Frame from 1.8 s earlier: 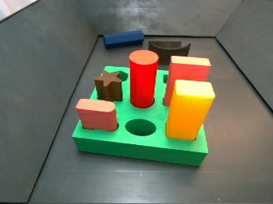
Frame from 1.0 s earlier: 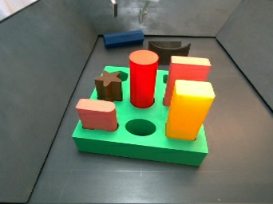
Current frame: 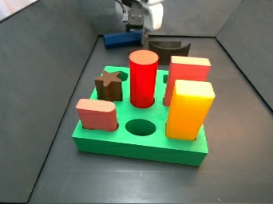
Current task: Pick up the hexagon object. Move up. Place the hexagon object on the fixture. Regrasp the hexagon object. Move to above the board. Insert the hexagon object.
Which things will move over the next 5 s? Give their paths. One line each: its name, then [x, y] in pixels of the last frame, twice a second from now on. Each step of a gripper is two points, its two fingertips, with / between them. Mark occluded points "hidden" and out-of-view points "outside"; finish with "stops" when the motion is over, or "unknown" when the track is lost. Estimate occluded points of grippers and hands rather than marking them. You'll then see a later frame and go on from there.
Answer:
blue hexagonal prism: [124, 39] [124, 40] [124, 42] [123, 42] [123, 35] [124, 24] [123, 10] [126, 4] [136, 13] [145, 21] [151, 23]
gripper: [144, 43]/[130, 35] [144, 47]/[131, 38] [140, 43]/[135, 39] [141, 44]/[136, 40] [141, 38]/[135, 35] [142, 27]/[136, 24] [142, 13]/[136, 10] outside [150, 8]/[140, 6] [159, 22]/[147, 21] [161, 22]/[148, 22]

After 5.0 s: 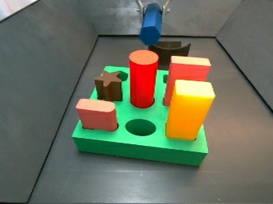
blue hexagonal prism: [151, 23] [165, 7] [172, 0] [173, 4] [172, 19] [171, 35] [171, 40] stops
gripper: [161, 22]/[148, 22] [171, 3]/[159, 3] [177, 3]/[165, 3] [176, 11]/[163, 10] [173, 33]/[162, 33] [173, 50]/[162, 50] [180, 51]/[156, 51] [184, 36]/[159, 36] [189, 18]/[162, 17] outside outside

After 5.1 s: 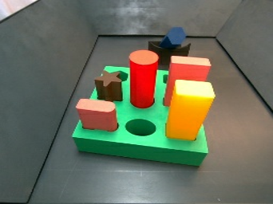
blue hexagonal prism: [171, 41] [171, 41] [171, 41] [171, 41] [171, 41] [171, 41] [171, 41] [172, 36] [173, 27] [175, 9] [176, 0]
gripper: outside outside outside outside outside [194, 4]/[163, 2] [189, 27]/[161, 27] [181, 43]/[165, 43] [182, 30]/[169, 29] [186, 4]/[173, 3] outside

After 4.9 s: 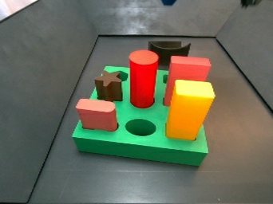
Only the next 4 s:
blue hexagonal prism: [176, 0] hidden hidden [140, 0] [138, 0] [131, 9] [126, 22] [121, 34] [117, 47]
gripper: outside outside outside outside outside outside [125, 18]/[106, 13] [125, 32]/[109, 26] [123, 39]/[110, 33]

